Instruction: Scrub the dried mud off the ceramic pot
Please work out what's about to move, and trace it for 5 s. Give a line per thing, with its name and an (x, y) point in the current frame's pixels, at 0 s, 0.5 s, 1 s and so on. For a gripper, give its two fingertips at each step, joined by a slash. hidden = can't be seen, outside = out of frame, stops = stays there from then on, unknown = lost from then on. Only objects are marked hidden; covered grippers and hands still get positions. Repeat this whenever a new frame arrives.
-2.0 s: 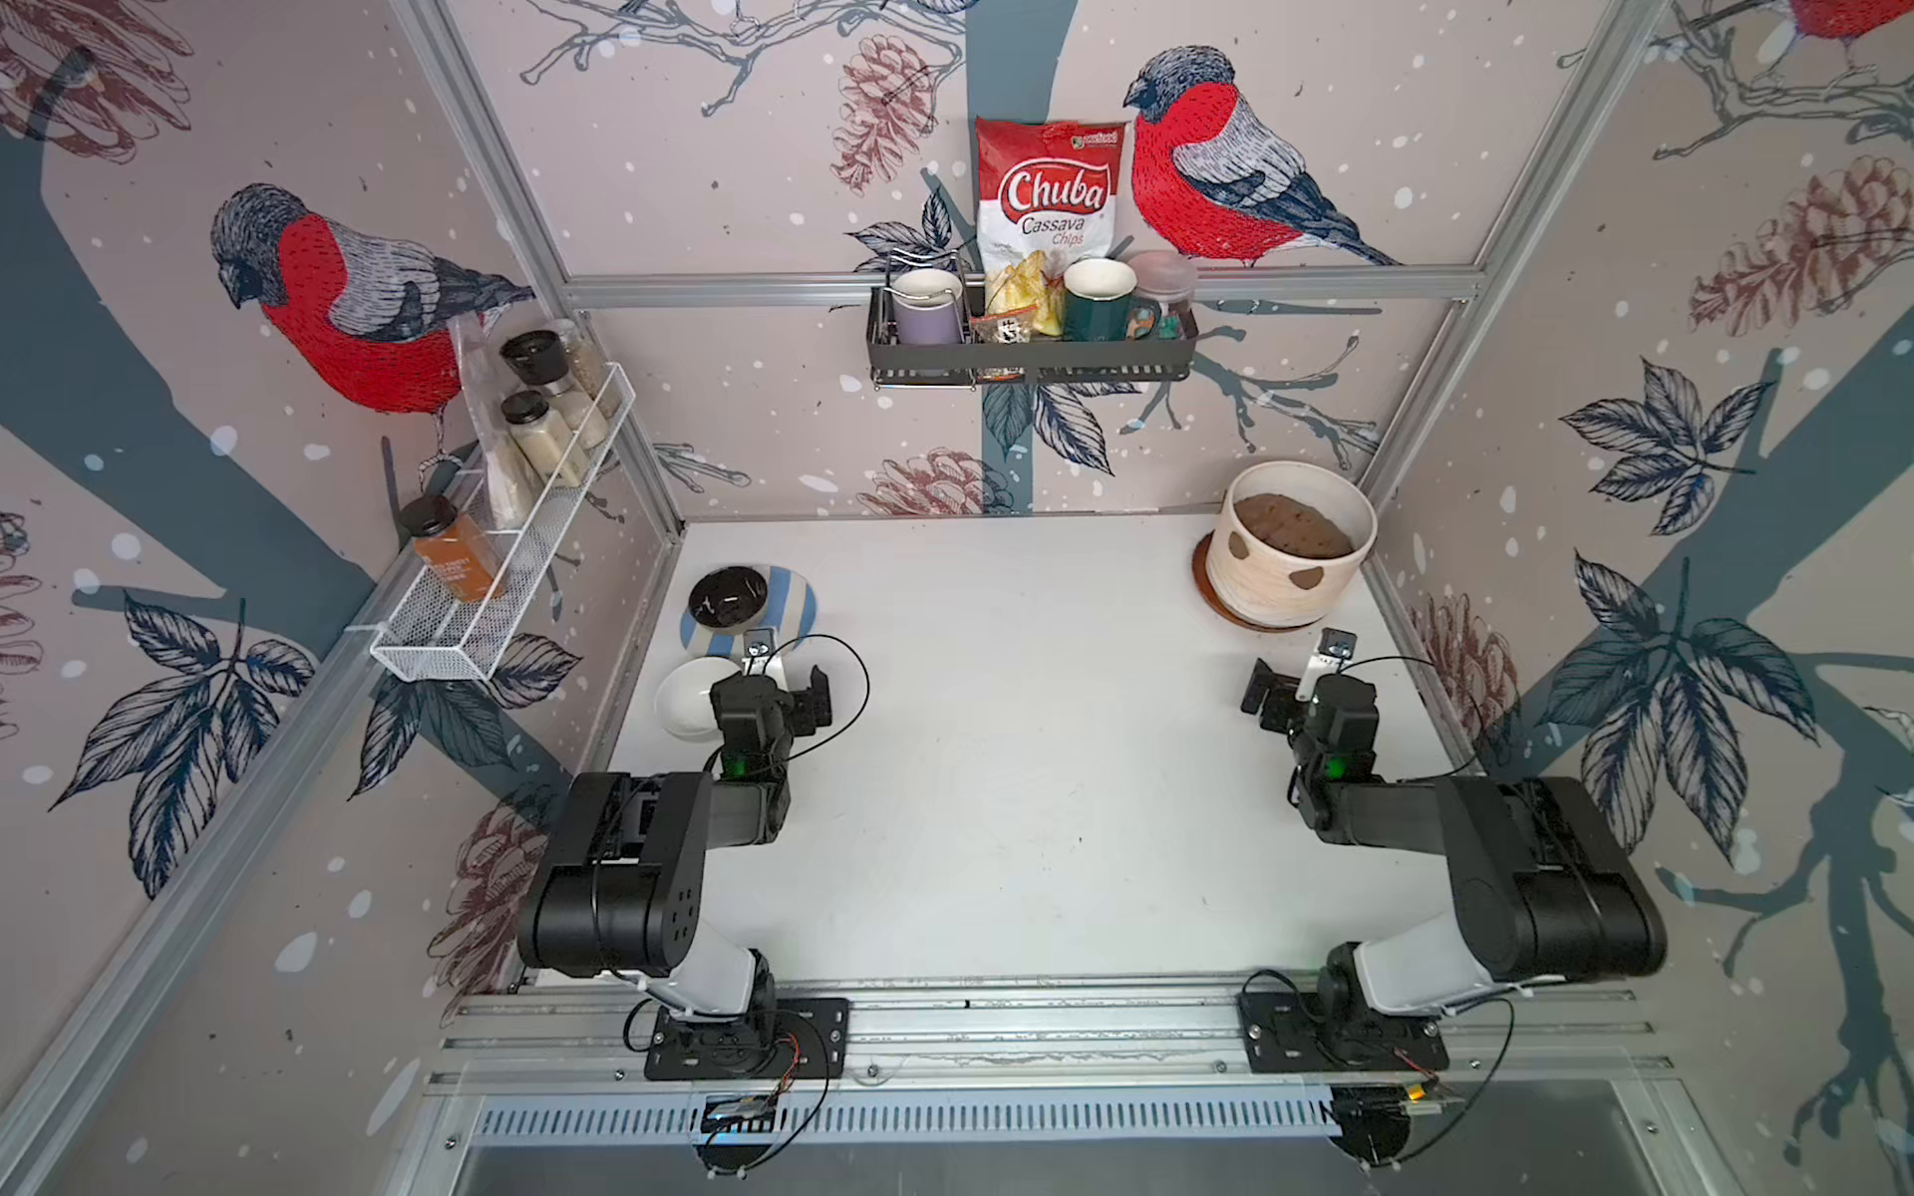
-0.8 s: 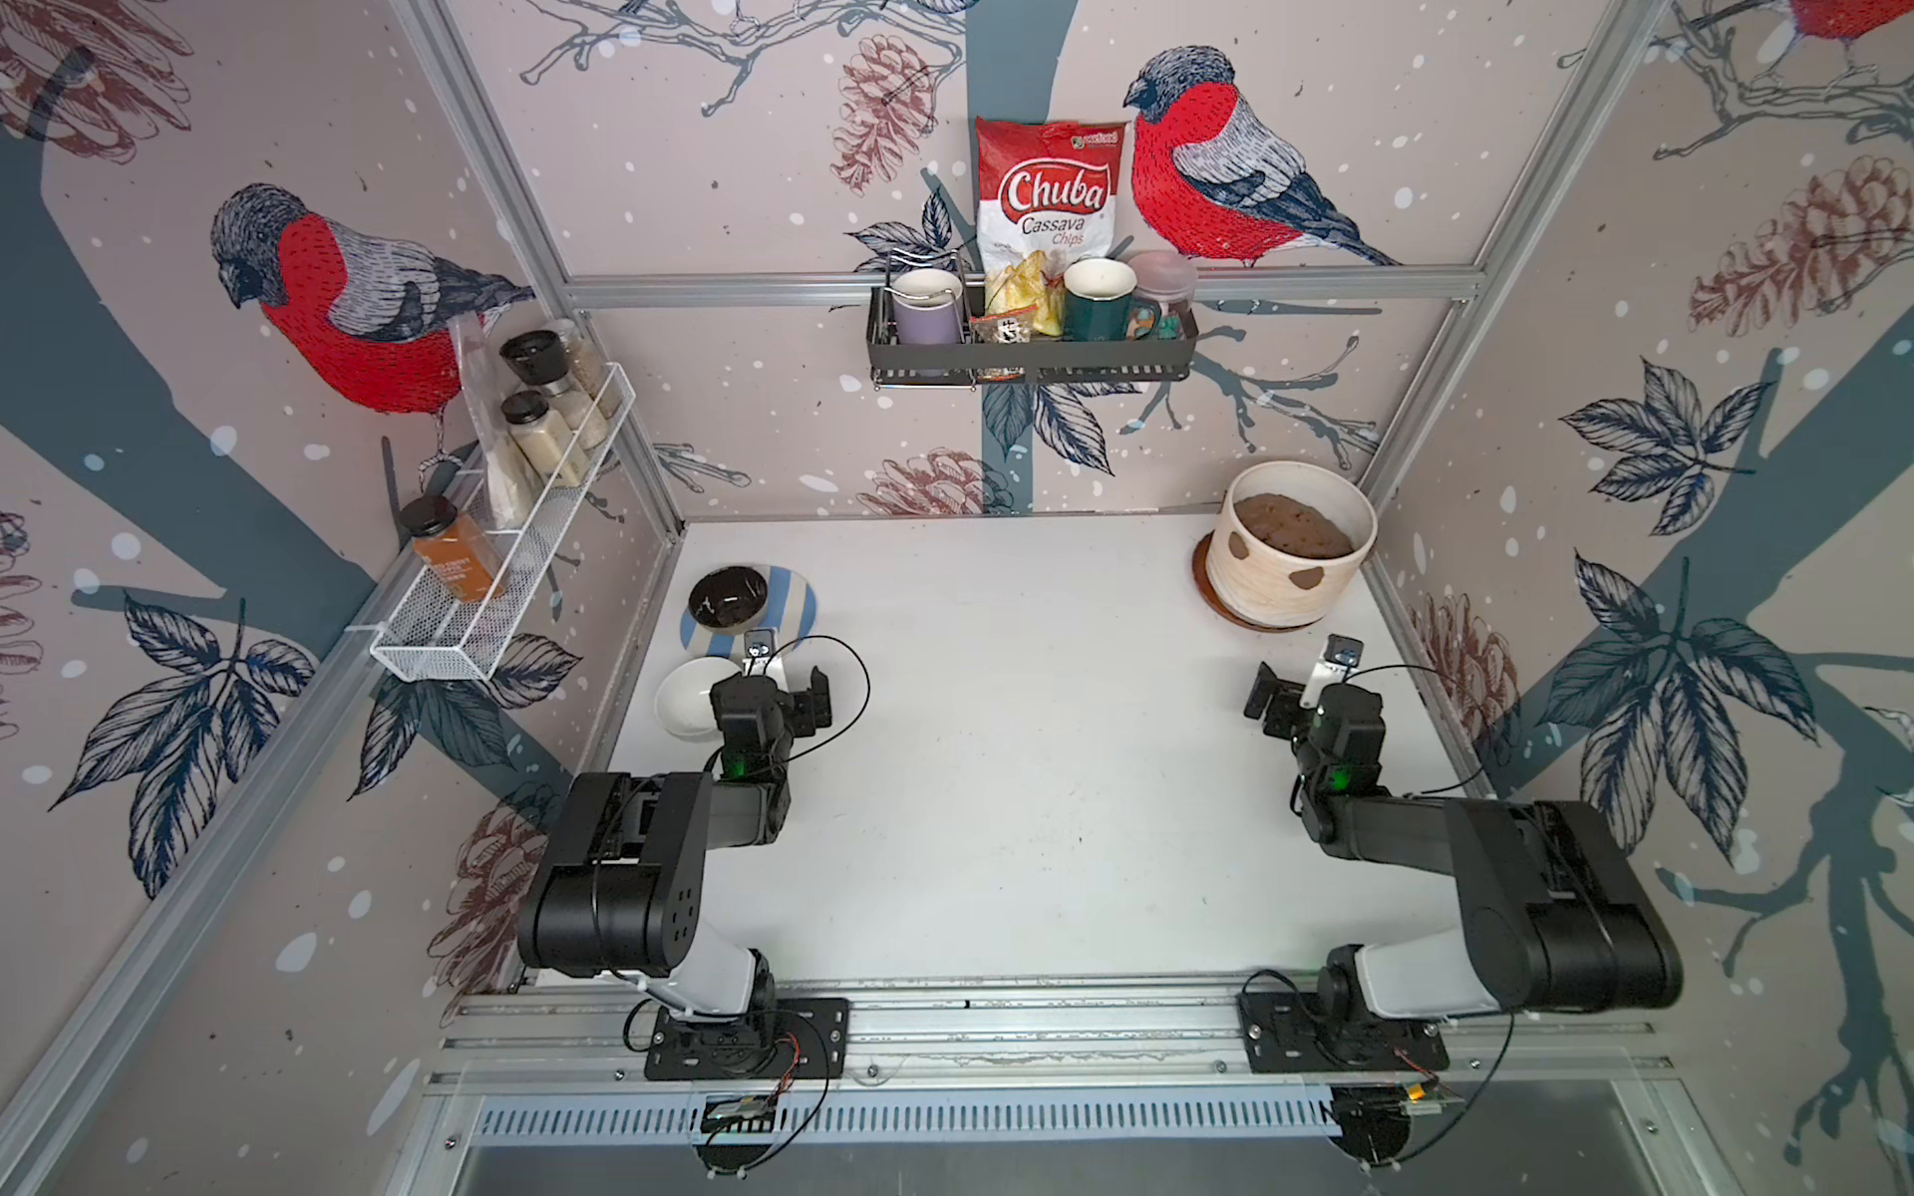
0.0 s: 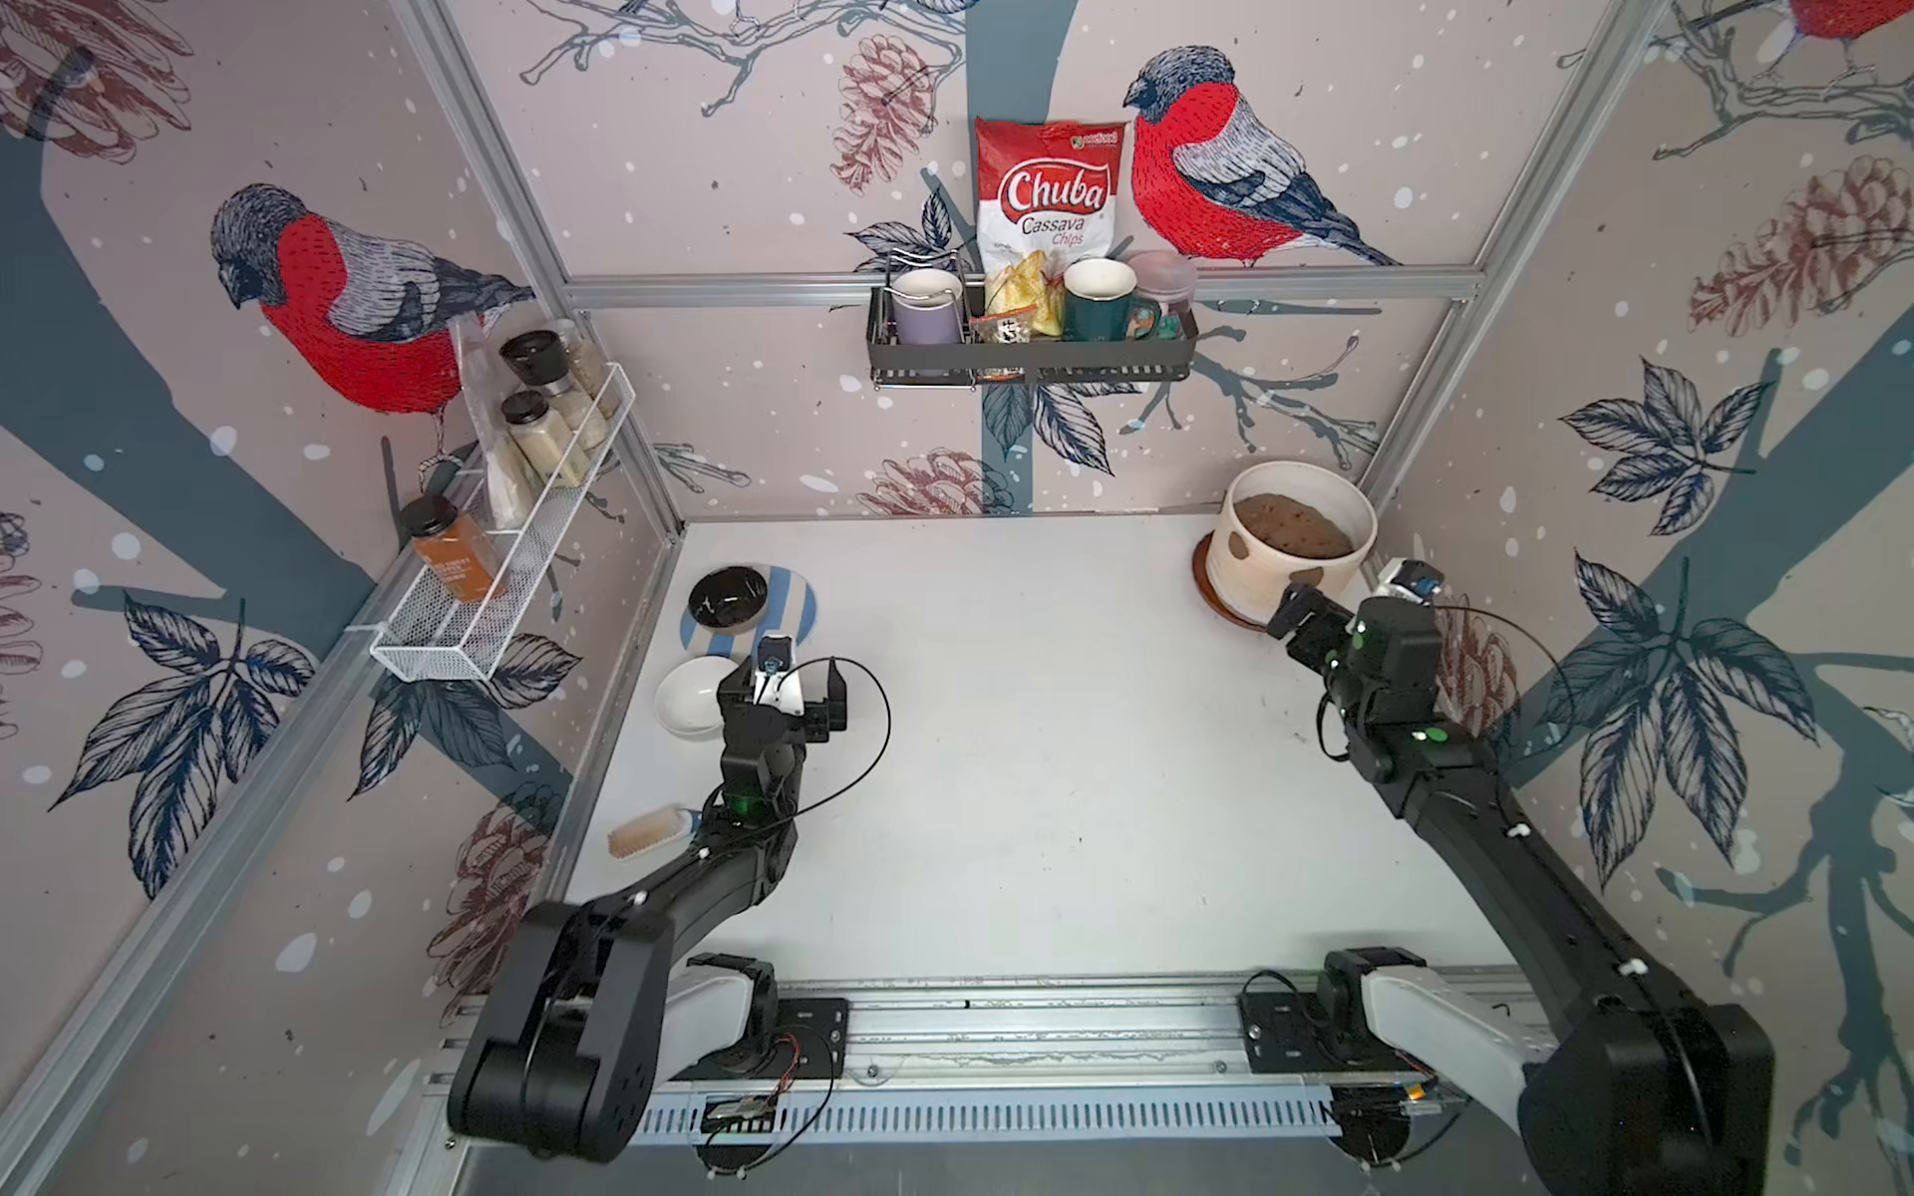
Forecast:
blue-handled scrub brush: (691, 816) (691, 816) (691, 816) (691, 816) (691, 816) (691, 816) (691, 816) (691, 816) (771, 835) (976, 806) (1172, 822)
robot's left gripper: (751, 658)/(828, 658) (709, 584)/(788, 556) (835, 587)/(896, 576) (910, 598)/(977, 607) (741, 690)/(813, 647) (628, 877)/(671, 797) (640, 881)/(659, 803) (657, 863)/(662, 820) (730, 844)/(742, 818) (964, 754)/(988, 745) (1162, 792)/(1187, 803)
robot's right gripper: (1289, 588)/(1358, 629) (1303, 587)/(1344, 654) (1239, 606)/(1309, 659) (1110, 602)/(1192, 614) (1080, 620)/(1158, 603) (946, 837)/(961, 743) (943, 846)/(954, 749) (924, 835)/(943, 740) (996, 703)/(1043, 647) (1272, 606)/(1343, 651) (1328, 614)/(1401, 669)

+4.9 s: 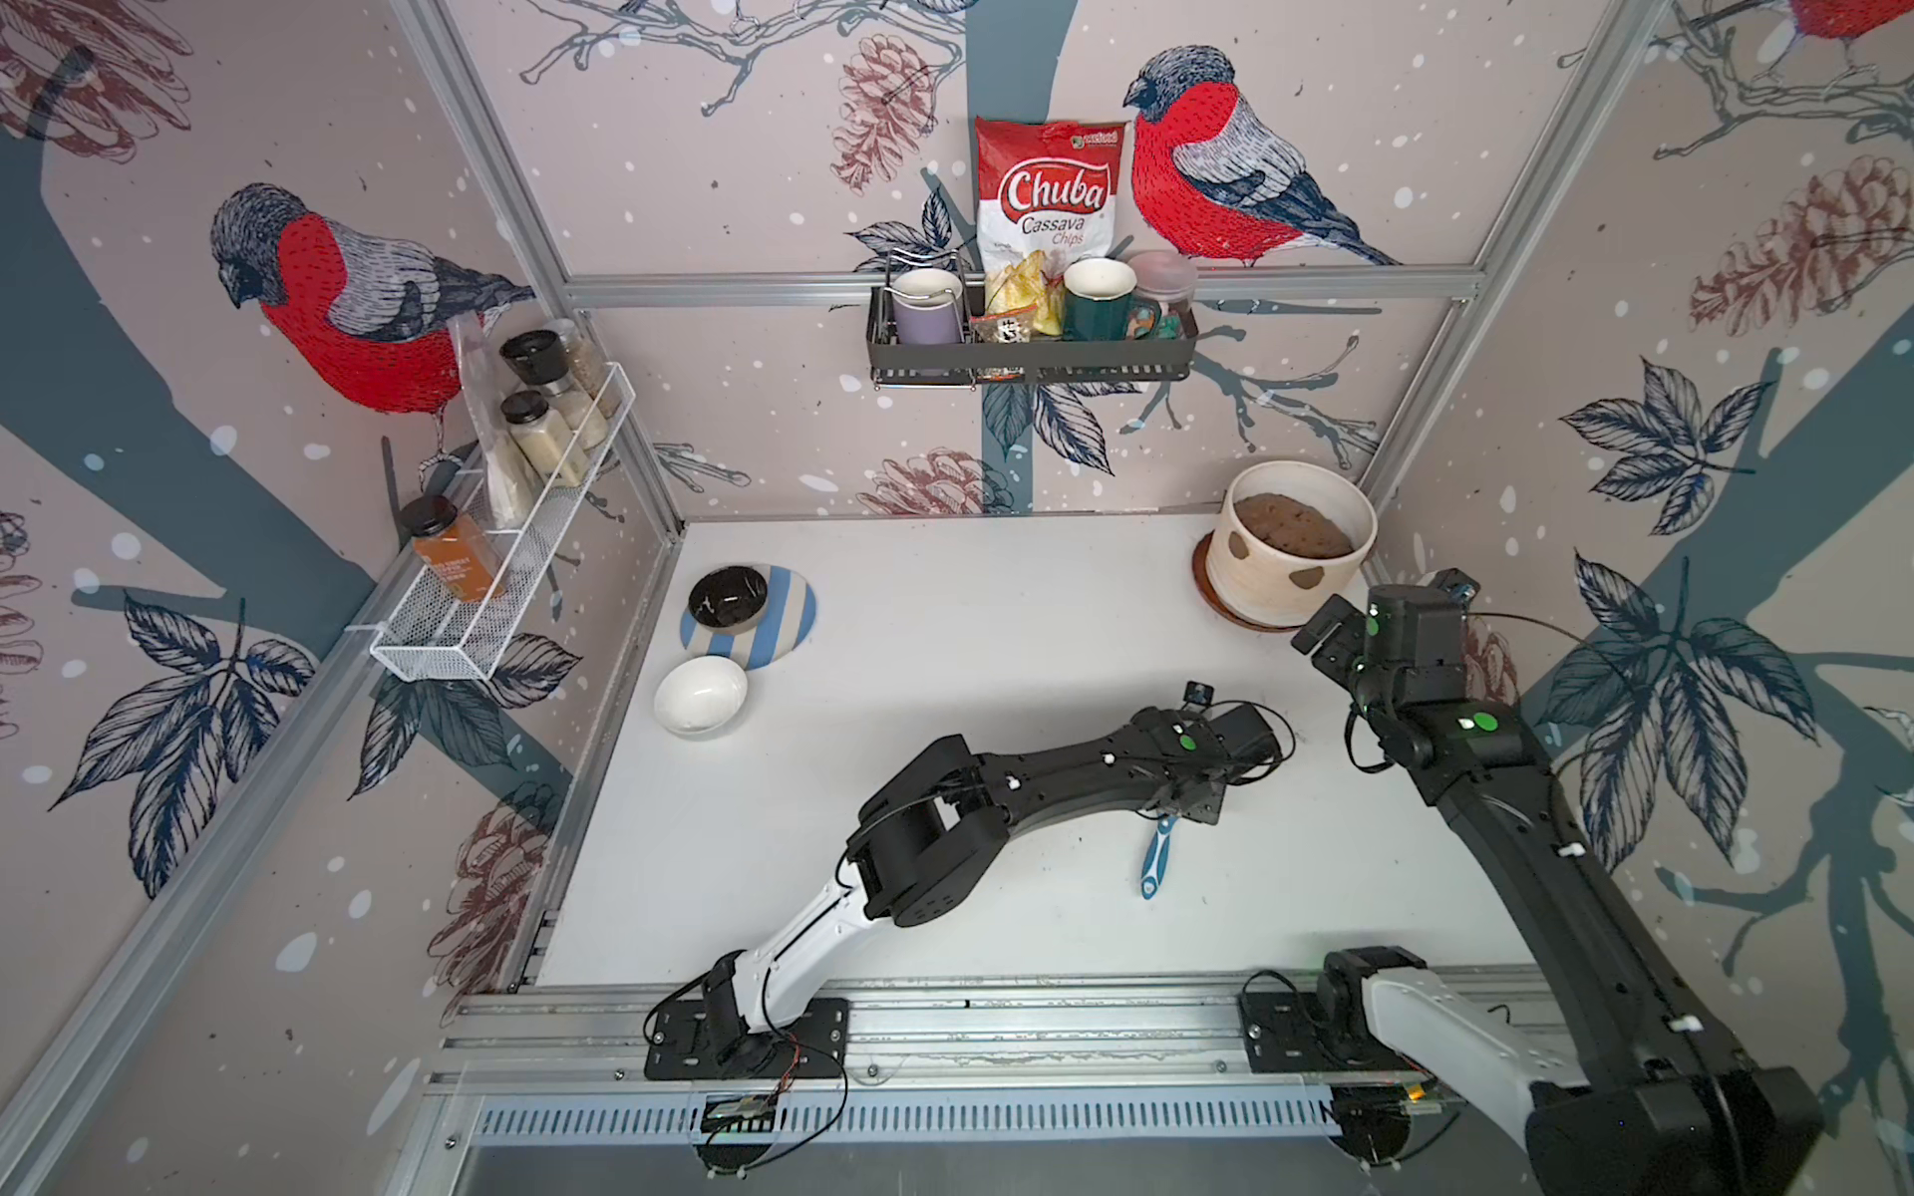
cream ceramic pot with saucer: (1286, 547) (1286, 547) (1286, 547) (1286, 547) (1286, 547) (1286, 547) (1241, 550) (1107, 579) (1007, 618) (969, 637) (969, 637)
brown dried mud piece: (1307, 577) (1307, 577) (1307, 577) (1307, 577) (1307, 577) (1307, 577) (1271, 579) (1157, 602) hidden hidden (1002, 673)
robot's left gripper: (1163, 781)/(1189, 790) (1166, 802)/(1219, 841) (1152, 736)/(1225, 792) (1038, 709)/(1106, 751) (925, 678)/(996, 700) (922, 688)/(990, 713) (910, 688)/(980, 712) (830, 675)/(906, 675) (778, 676)/(857, 662) (783, 669)/(862, 661) (852, 638)/(926, 656)
robot's right gripper: (1320, 615)/(1394, 667) (1337, 600)/(1402, 659) (1264, 523)/(1324, 549) (1236, 494)/(1285, 506) (1217, 500)/(1254, 508) (1216, 513)/(1228, 516) (1184, 520)/(1192, 521) (1046, 572)/(1054, 569) (954, 670)/(963, 657) (976, 676)/(999, 649) (1170, 685)/(1238, 683)

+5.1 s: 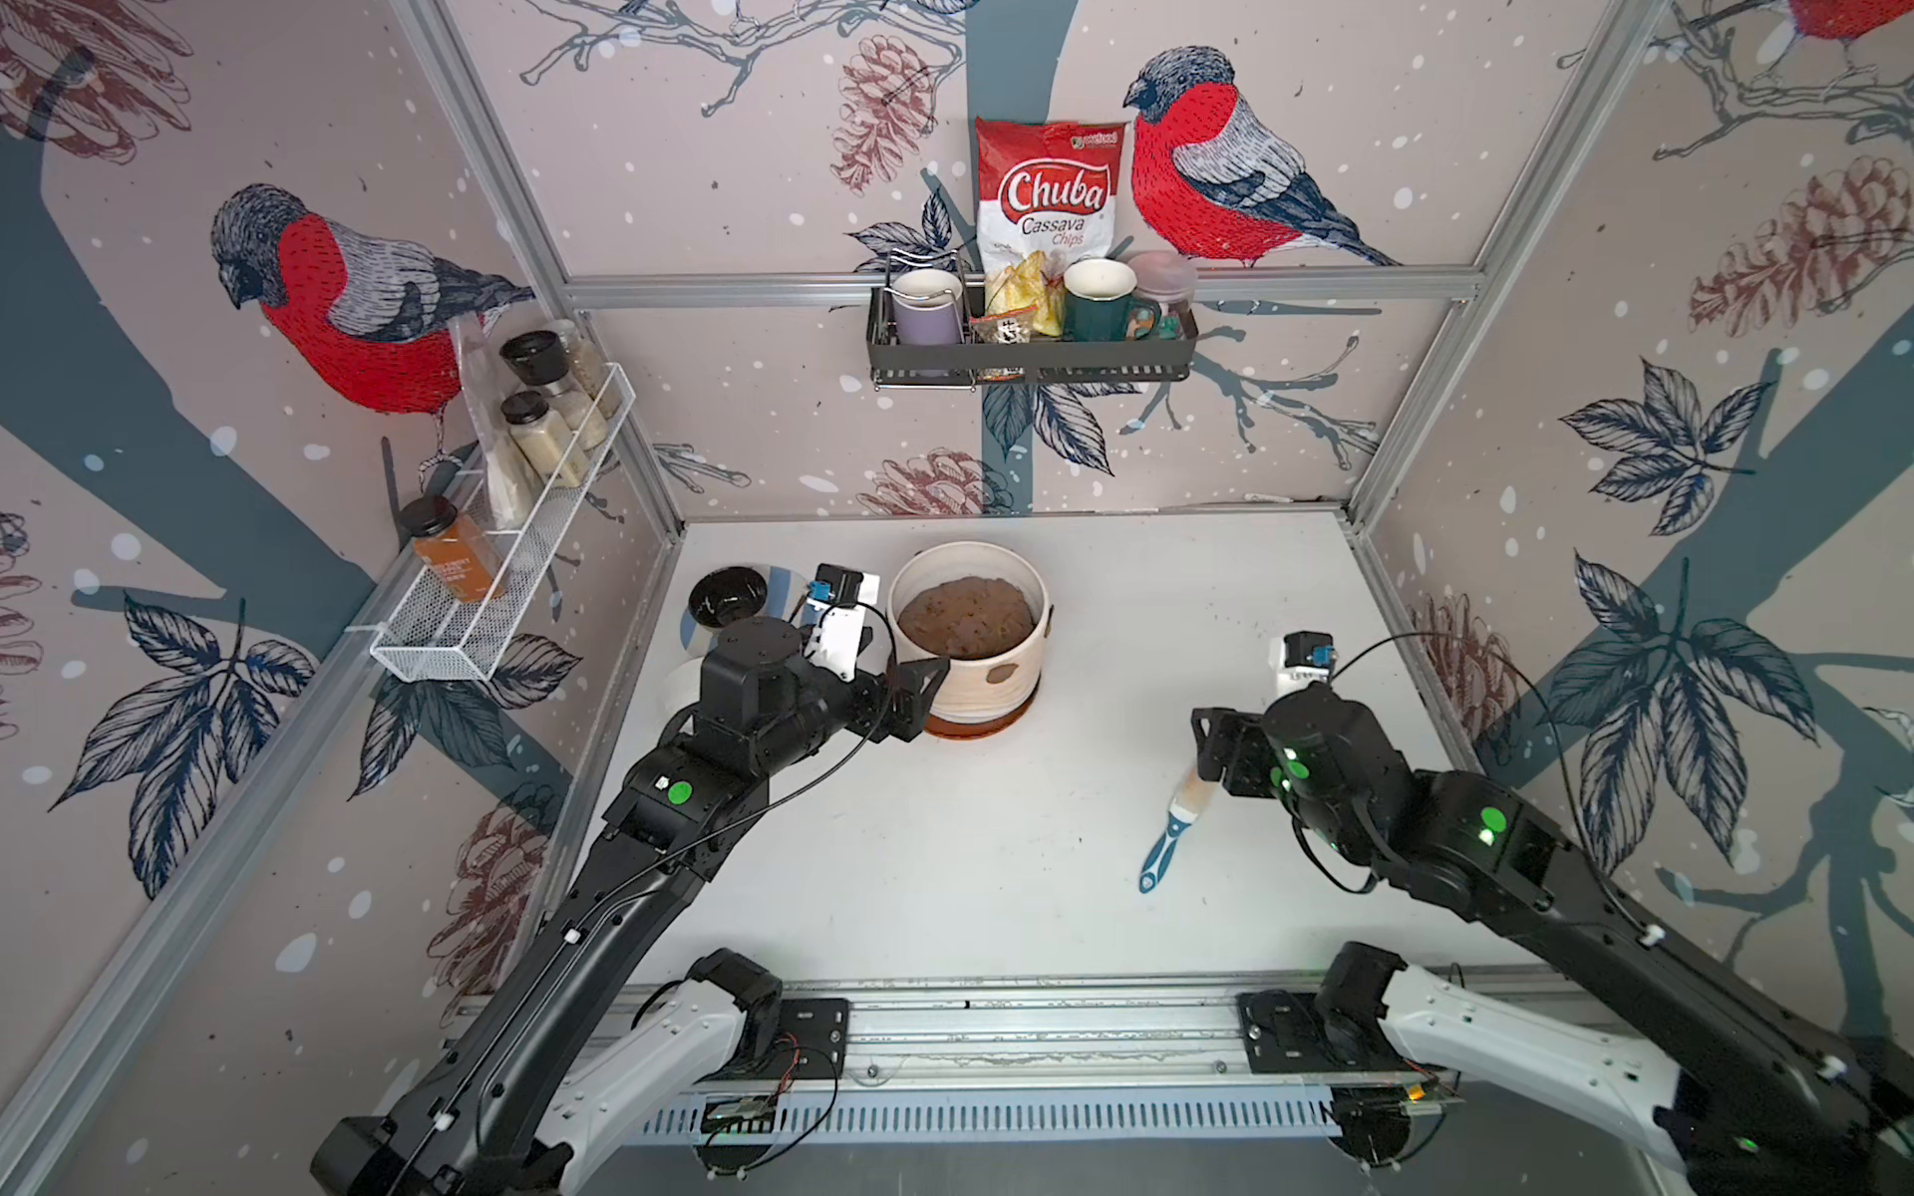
blue-handled scrub brush: (1181, 819) (1181, 819) (1181, 819) (1181, 819) (1180, 817) (1177, 807) (1147, 785) (1083, 758) (1044, 753) stops
robot's left gripper: (874, 634)/(947, 661) (888, 656)/(959, 687) (888, 674)/(958, 704) (864, 682)/(938, 705) (860, 684)/(935, 706) (857, 683)/(932, 705) (873, 675)/(943, 681) (972, 679)/(1022, 676) (997, 701)/(1039, 705) (1020, 707)/(1031, 707) (1033, 693)/(1040, 693)
robot's right gripper: (1195, 717)/(1269, 725) (1181, 772)/(1264, 795) (1165, 795)/(1242, 834) (1136, 797)/(1211, 838) (1163, 794)/(1214, 821) (1182, 792)/(1198, 799) (1126, 731)/(1150, 727) (1053, 740)/(1074, 723) (1017, 739)/(1038, 719) (999, 741)/(1024, 716) (1019, 795)/(1065, 733)

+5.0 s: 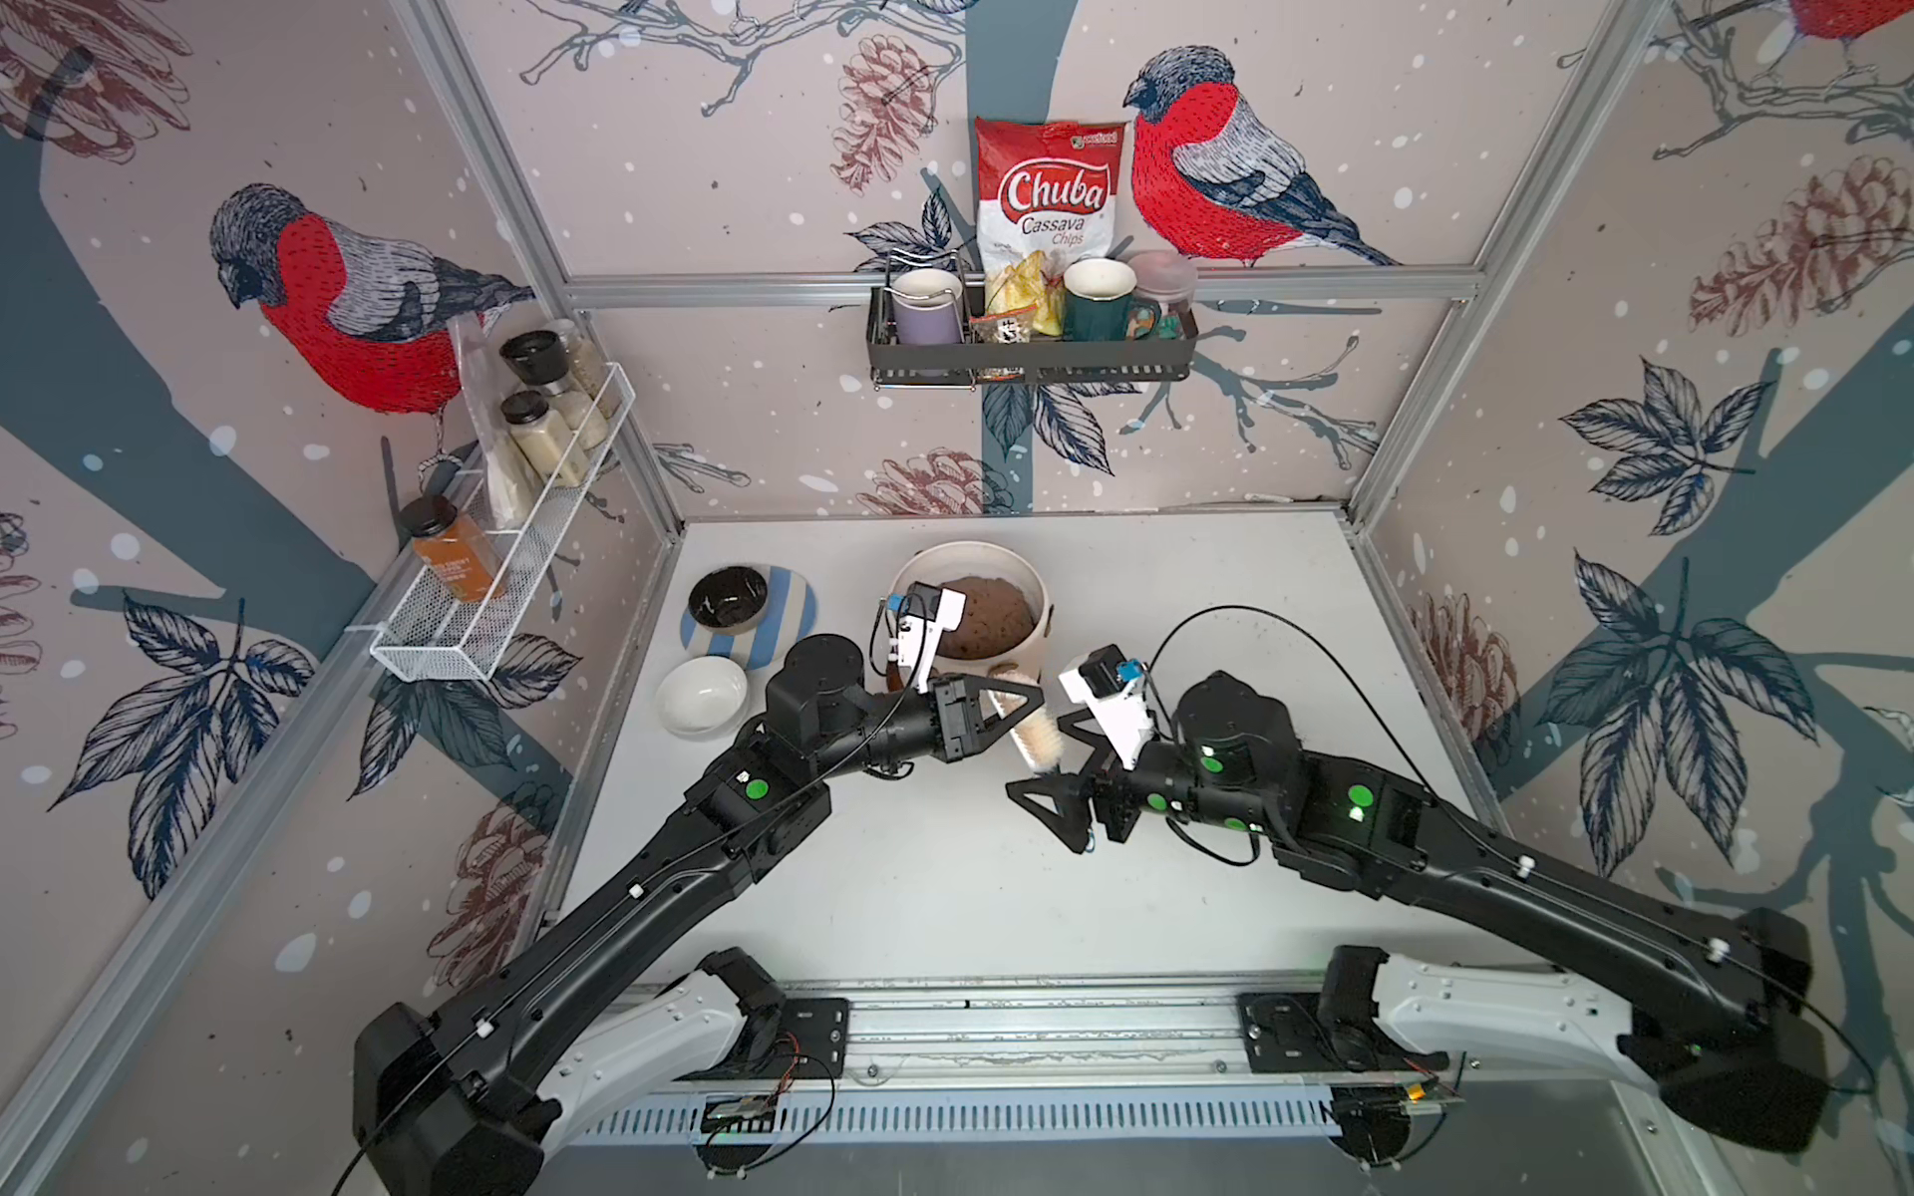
blue-handled scrub brush: (1044, 759) (1064, 747) (1080, 736) (1068, 733) (1044, 715) (1032, 739) (1040, 739) (1036, 743) (1026, 747) (1037, 736) (1036, 721)
robot's left gripper: (1032, 694)/(1039, 694) (1045, 666)/(1049, 665) (1058, 665)/(1061, 663) (1032, 658)/(1032, 645) (1000, 682)/(1026, 658) (1009, 679)/(1019, 669) (1025, 672)/(1033, 664) (1032, 687)/(1036, 692) (1031, 693)/(1035, 698) (999, 678)/(1025, 687) (997, 691)/(1020, 676)
robot's right gripper: (1011, 791)/(1059, 728) (1068, 829)/(1086, 780) (1074, 801)/(1078, 771) (1061, 772)/(1064, 767) (1056, 739)/(1063, 731) (1036, 746)/(1043, 737) (1039, 780)/(1082, 725) (1056, 801)/(1068, 772) (1023, 794)/(1024, 789) (1039, 771)/(1046, 763) (1048, 735)/(1060, 724)

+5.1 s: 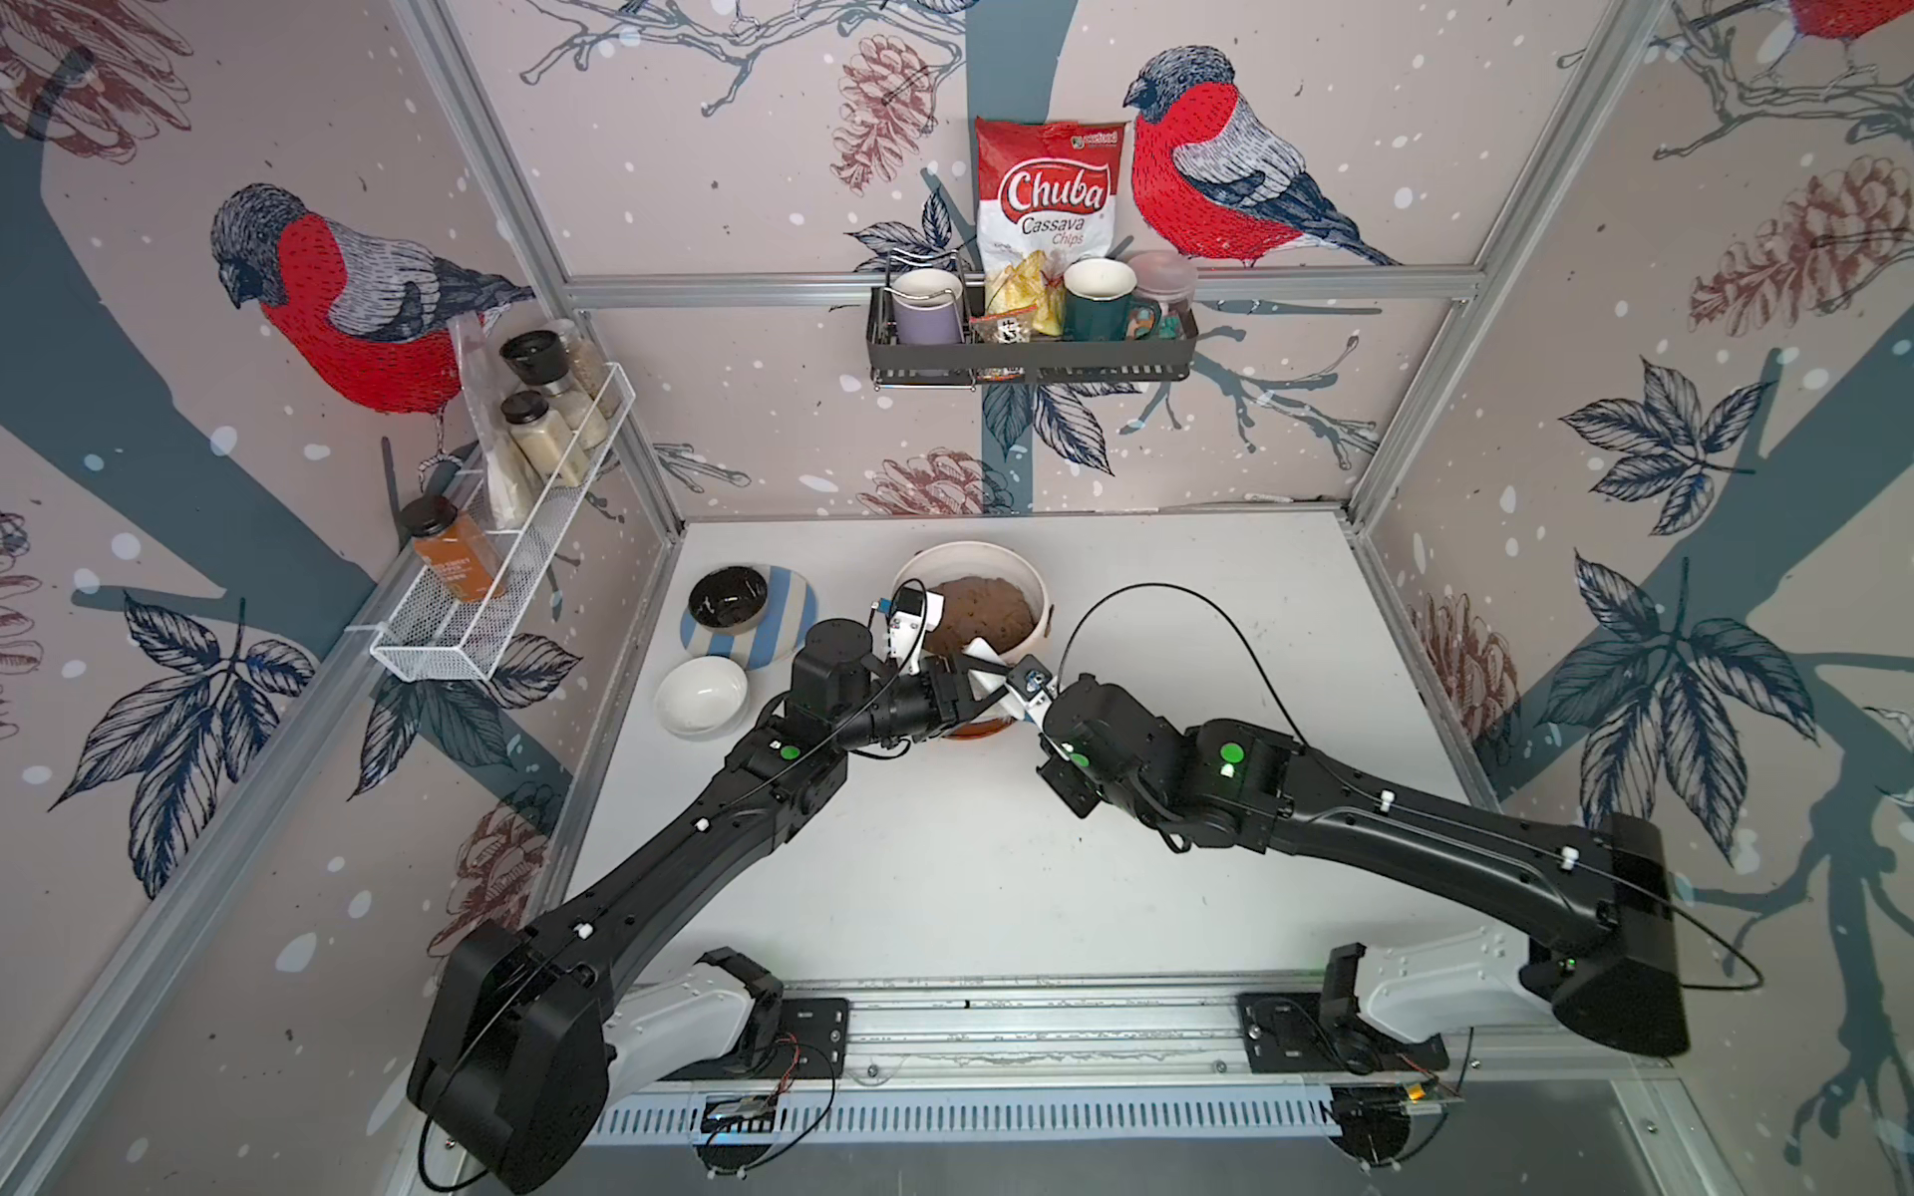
robot's left gripper: (1003, 686)/(1018, 675) (1014, 679)/(1022, 674) (1020, 675)/(1026, 674) (1019, 680)/(1025, 677) (1013, 679)/(1019, 681) (1002, 674)/(1009, 676) (1003, 668)/(1008, 671) (1002, 660)/(1006, 664) (967, 662)/(995, 660) (975, 672)/(989, 663) (990, 656)/(992, 643)
robot's right gripper: (1047, 735)/(1058, 723) (1034, 776)/(1070, 735) (1042, 747)/(1055, 738) (1008, 772)/(1033, 749) (1032, 727)/(1040, 723) (1012, 737)/(1015, 737) (1005, 733)/(1007, 736) (1005, 727)/(1006, 728) (1026, 748)/(1031, 745) (1011, 742)/(1016, 737) (1014, 732)/(1032, 717)

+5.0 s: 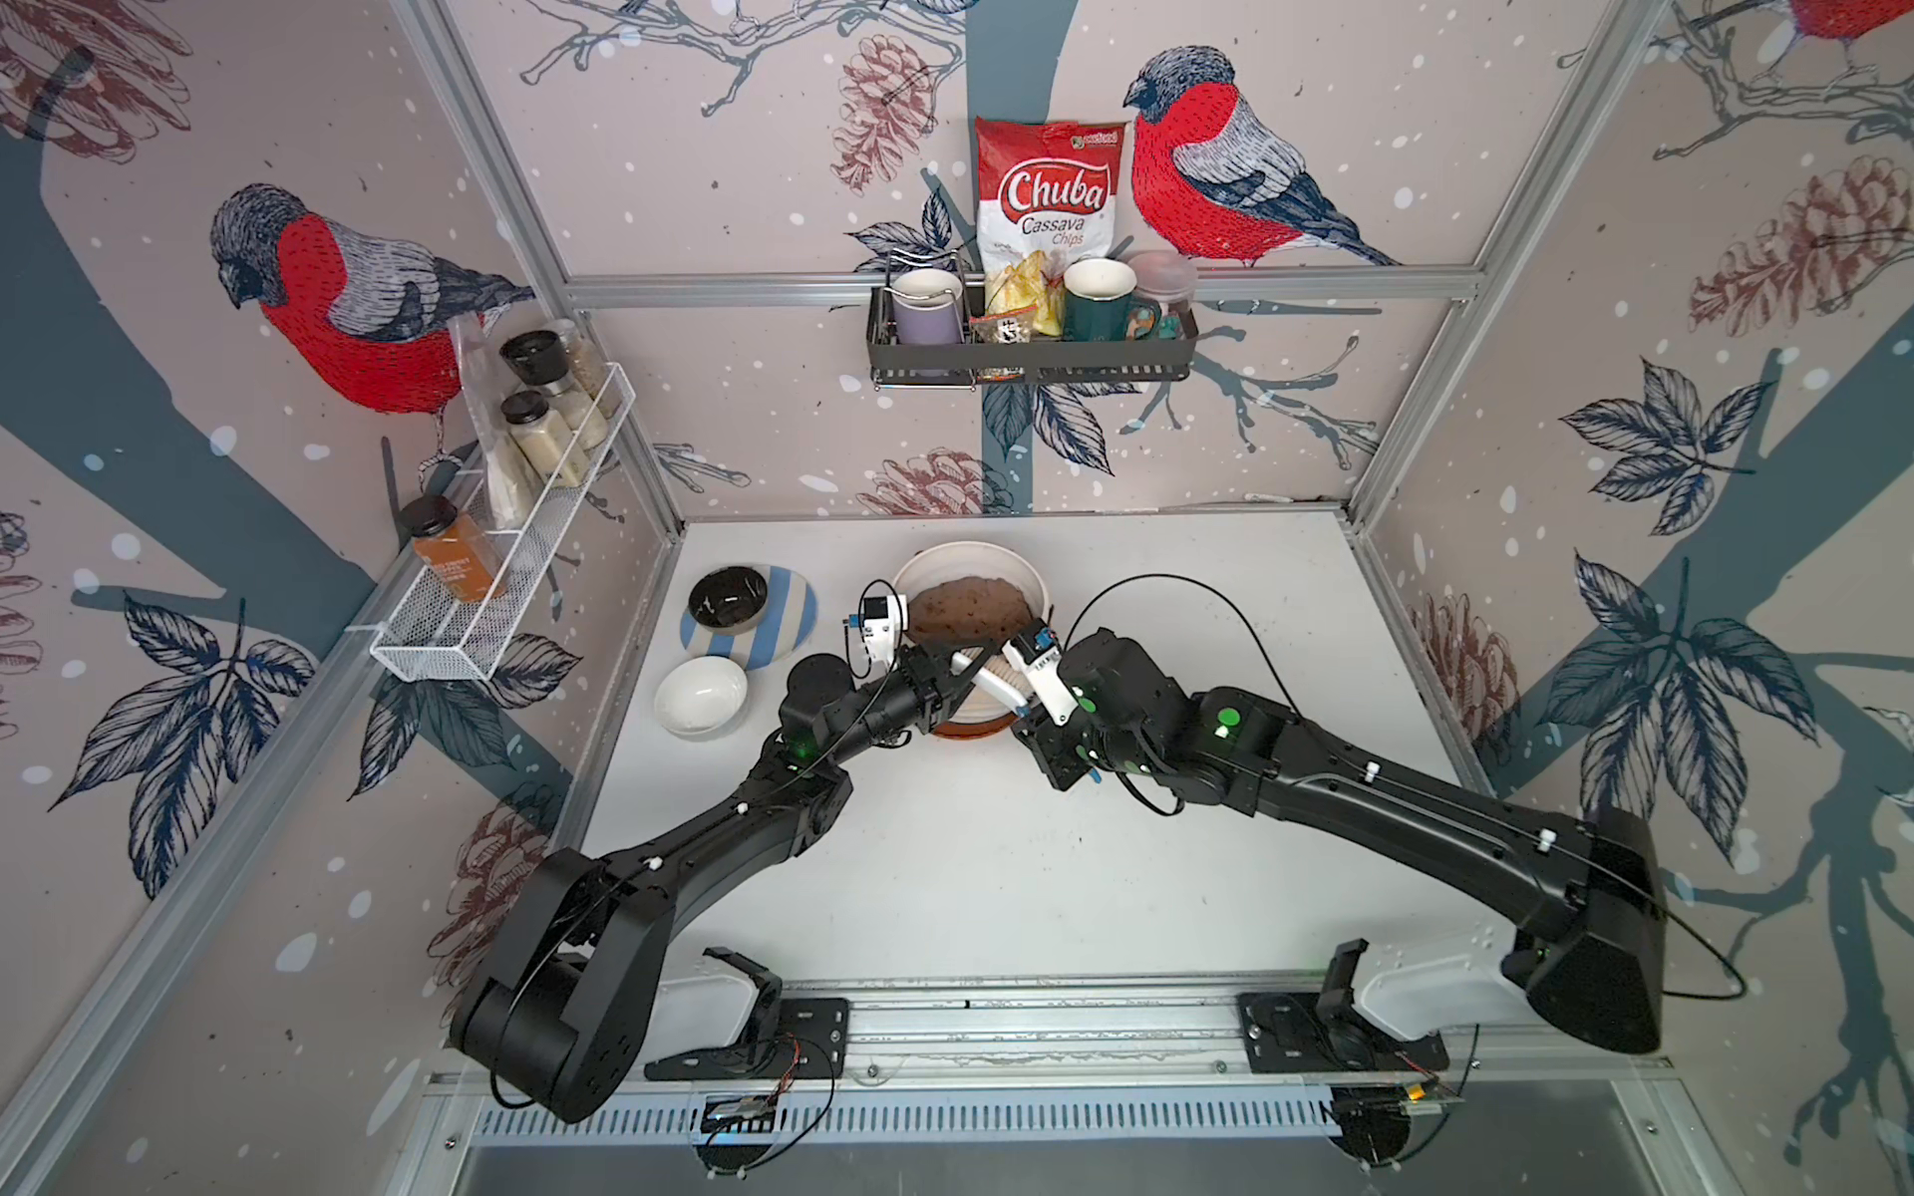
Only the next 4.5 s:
blue-handled scrub brush: (1035, 718) (1038, 718) (1056, 723) (1092, 727) (1068, 739) (1044, 715) (1093, 771) (1120, 743) (1101, 628) (1071, 625)
brown dried mud piece: hidden hidden hidden (1002, 673) (1002, 673) hidden (1047, 730) stops
robot's left gripper: (990, 656)/(992, 643) (992, 658)/(995, 643) (999, 662)/(1001, 646) (973, 629)/(999, 601) (849, 649)/(925, 650) (825, 661)/(903, 667) stops
robot's right gripper: (1014, 732)/(1032, 717) (1016, 722)/(1036, 708) (1022, 716)/(1029, 711) (1076, 732)/(1082, 728) (1052, 745)/(1058, 742) (1032, 720)/(1037, 718) (1073, 767)/(1079, 765) (1115, 739)/(1122, 739) (1084, 626)/(1088, 631) (1055, 626)/(1058, 632)

